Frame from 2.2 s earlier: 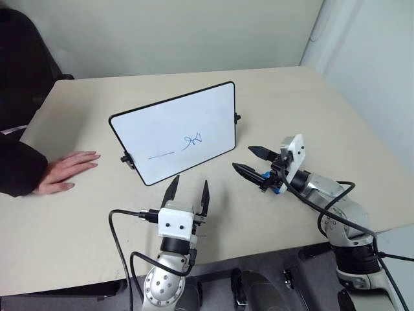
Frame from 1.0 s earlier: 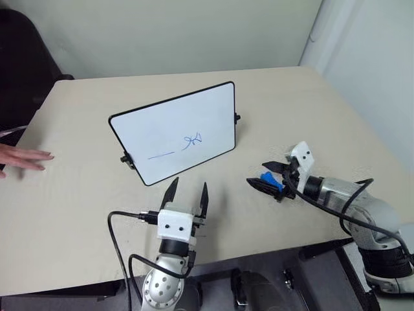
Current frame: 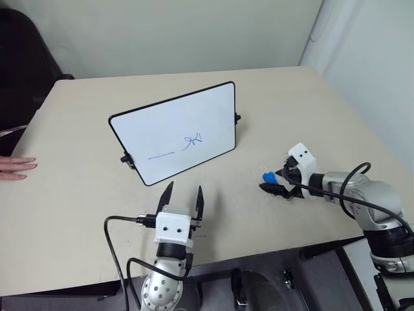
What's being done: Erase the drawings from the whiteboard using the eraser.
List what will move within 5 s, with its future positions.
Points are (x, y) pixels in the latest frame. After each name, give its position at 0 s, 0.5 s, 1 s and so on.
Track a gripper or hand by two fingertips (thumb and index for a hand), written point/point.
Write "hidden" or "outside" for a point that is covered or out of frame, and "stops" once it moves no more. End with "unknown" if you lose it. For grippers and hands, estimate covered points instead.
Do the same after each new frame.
blue eraser: (274, 181) (264, 173) (252, 163) (241, 154) (202, 140) (195, 146) (195, 147) (194, 145) (197, 142) (201, 138) (181, 151)
left gripper: (173, 181)/(200, 185) (173, 181)/(201, 185) (173, 181)/(201, 185) (173, 181)/(201, 185) (169, 182)/(196, 186) (168, 183)/(195, 186) (167, 182)/(195, 186) (166, 182)/(194, 186) (166, 183)/(194, 186) stops
right gripper: (259, 185)/(274, 172) (252, 178)/(265, 167) (244, 168)/(255, 161) (236, 158)/(245, 155) (201, 149)/(209, 144) (194, 154)/(201, 150) (193, 155)/(201, 150) (193, 153)/(201, 148) (194, 150)/(202, 145) (197, 145)/(205, 141) (179, 158)/(187, 153)
human hand: (0, 188)/(27, 176) (0, 187)/(24, 175) (0, 185)/(21, 173) (0, 183)/(17, 171) (3, 180)/(21, 168) (2, 181)/(19, 169) (0, 182)/(17, 170) (0, 183)/(14, 171) (0, 184)/(11, 172) (0, 185)/(10, 172) (0, 186)/(7, 174)

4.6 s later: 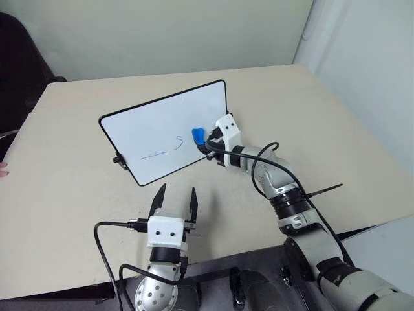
blue eraser: (200, 138) (176, 154) (159, 164) (151, 167) (151, 160) (160, 156) (170, 150) (186, 143) (175, 143) (166, 142) (169, 139)
right gripper: (197, 145)/(204, 141) (175, 161)/(182, 157) (159, 172)/(166, 167) (153, 175)/(159, 169) (154, 168)/(159, 162) (162, 164)/(168, 158) (171, 158)/(177, 152) (186, 151)/(192, 145) (176, 150)/(182, 145) (166, 149)/(173, 144) (170, 147)/(176, 141)

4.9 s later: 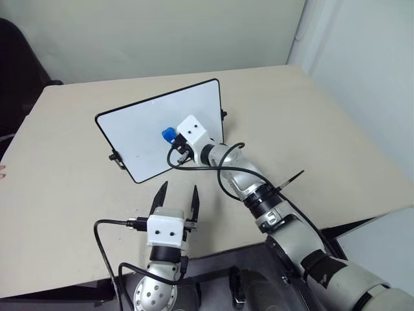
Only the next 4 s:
blue eraser: (171, 137) (160, 149) (149, 162) (140, 166) (138, 167) (150, 152) (193, 140) (259, 157) (269, 178)
left gripper: (168, 181)/(195, 185) (167, 180)/(196, 184) (167, 179)/(196, 182) (167, 178)/(197, 182) (167, 178)/(197, 182) (167, 178)/(196, 183) (168, 179)/(196, 184) (172, 178)/(199, 183) (177, 177)/(203, 181)
right gripper: (172, 144)/(179, 139) (162, 157)/(168, 151) (152, 169)/(158, 162) (145, 173)/(150, 167) (144, 174)/(148, 167) (155, 160)/(160, 153) (194, 148)/(201, 142) (256, 164)/(265, 157) (258, 166)/(277, 153)

